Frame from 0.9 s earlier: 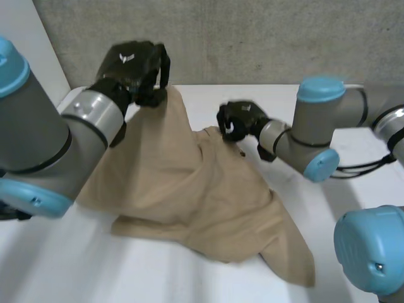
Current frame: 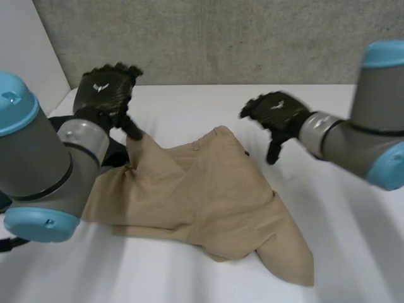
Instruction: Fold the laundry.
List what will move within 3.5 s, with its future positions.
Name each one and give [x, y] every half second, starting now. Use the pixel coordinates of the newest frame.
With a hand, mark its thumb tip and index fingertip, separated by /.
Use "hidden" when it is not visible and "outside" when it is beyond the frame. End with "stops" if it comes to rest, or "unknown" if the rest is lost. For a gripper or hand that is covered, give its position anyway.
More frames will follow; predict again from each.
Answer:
khaki shorts: [203, 203] [204, 201] [235, 205] [258, 209] [261, 208] [253, 163] [219, 39] [210, 157]
left robot hand: [138, 136]/[140, 73] [114, 161]/[114, 100] [113, 175]/[116, 116] [141, 166]/[153, 111] [168, 163]/[186, 122] [162, 156]/[172, 140] outside [148, 215]/[164, 168]
right robot hand: [271, 162]/[241, 116] [262, 159]/[242, 134] [322, 223]/[286, 193] [325, 213]/[286, 174] [274, 160]/[247, 127] [264, 140]/[255, 133] outside [276, 195]/[261, 177]

